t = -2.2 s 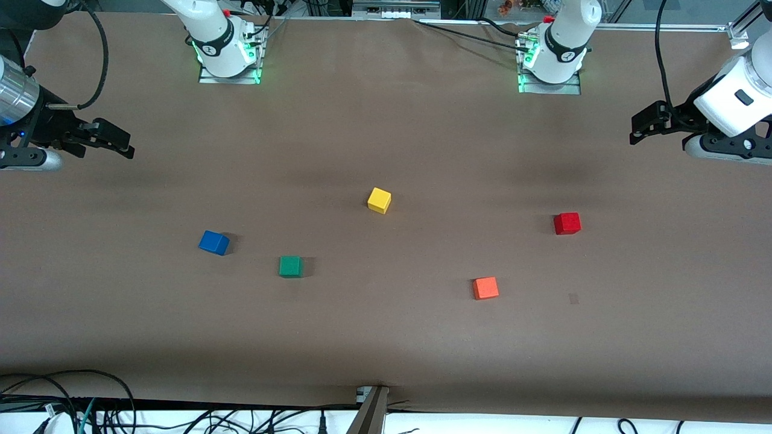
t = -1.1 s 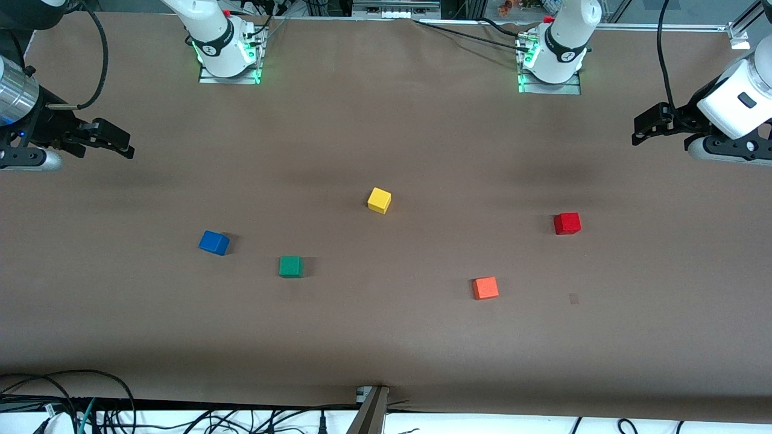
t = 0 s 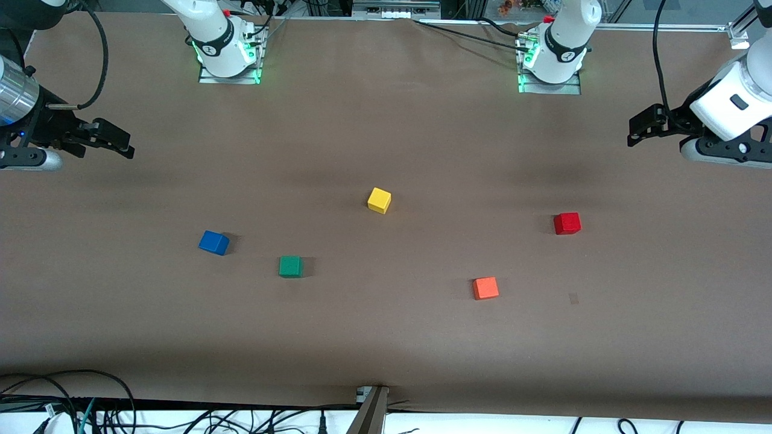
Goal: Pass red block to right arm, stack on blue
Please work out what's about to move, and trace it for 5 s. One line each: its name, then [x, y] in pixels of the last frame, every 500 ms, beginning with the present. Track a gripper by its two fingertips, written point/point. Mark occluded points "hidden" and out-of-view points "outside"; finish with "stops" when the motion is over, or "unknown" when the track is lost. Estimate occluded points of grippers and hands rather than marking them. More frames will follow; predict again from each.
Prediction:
robot's left gripper: [630, 141]/[678, 147] [623, 156]/[669, 161] [617, 174]/[660, 179] [604, 189]/[645, 193] [585, 206]/[622, 210] [563, 216]/[596, 218] [554, 223]/[584, 224] [551, 224]/[582, 226] [560, 221]/[578, 223] [569, 230]/[588, 234] [566, 231]/[585, 241]

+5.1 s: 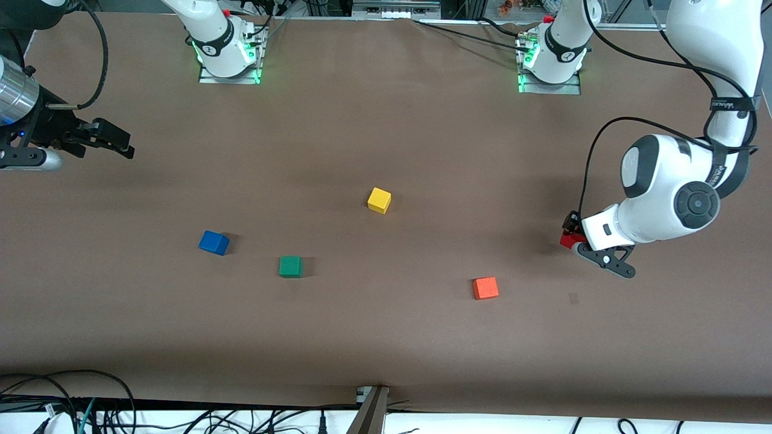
red block: [573, 236] [569, 241] [550, 242] [523, 238] [482, 224] [435, 207] [418, 210] [406, 213] [402, 213] [399, 215] [384, 219]
robot's left gripper: [567, 231]/[585, 241] [565, 233]/[582, 247] [551, 233]/[562, 250] [521, 228]/[525, 247] [486, 214]/[483, 237] [437, 192]/[430, 217] [420, 195]/[415, 220] [406, 196]/[402, 221] [404, 198]/[400, 223] [421, 206]/[417, 243] [476, 209]/[472, 251]
robot's right gripper: [85, 153]/[130, 154] [86, 153]/[130, 154] [134, 150]/[171, 147] [222, 160]/[250, 151] [297, 180]/[318, 180] [386, 190]/[398, 202] [405, 188]/[411, 198] [408, 198]/[411, 203] [406, 199]/[409, 204] [402, 203]/[405, 208] [391, 207]/[398, 210]

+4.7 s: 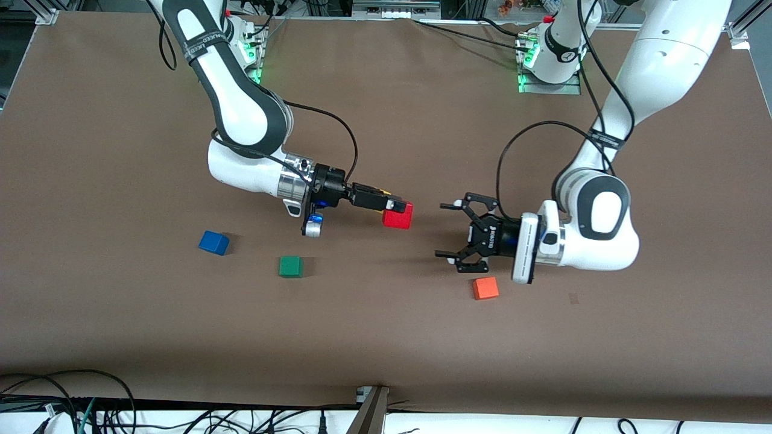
red block: [397, 216] [372, 222] [313, 237] [236, 245] [205, 245] [204, 245] [204, 242] stops
robot's left gripper: [441, 208]/[437, 251] [513, 205]/[509, 248] [563, 196]/[567, 238] [631, 172]/[652, 212] [661, 144]/[700, 174] [655, 136]/[699, 158] [663, 120]/[709, 142] [657, 114]/[704, 137] [641, 119]/[688, 132] [625, 133]/[673, 140] [636, 142]/[683, 146]
robot's right gripper: [400, 203]/[405, 207] [376, 213]/[385, 214] [311, 231]/[326, 230] [216, 242]/[236, 239] [191, 236]/[212, 233] [192, 239]/[212, 237] [193, 236]/[213, 233] [194, 235]/[214, 233] [193, 234]/[217, 232] [178, 226]/[215, 222] [100, 213]/[147, 208]

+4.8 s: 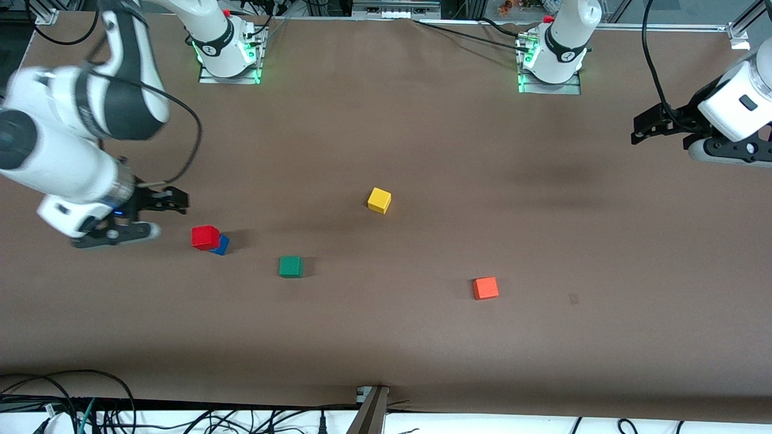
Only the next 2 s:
robot's right gripper: [139, 217]/[182, 210] [46, 185]/[99, 184] [64, 167]/[113, 168] [73, 139]/[120, 141] [71, 140]/[118, 143]

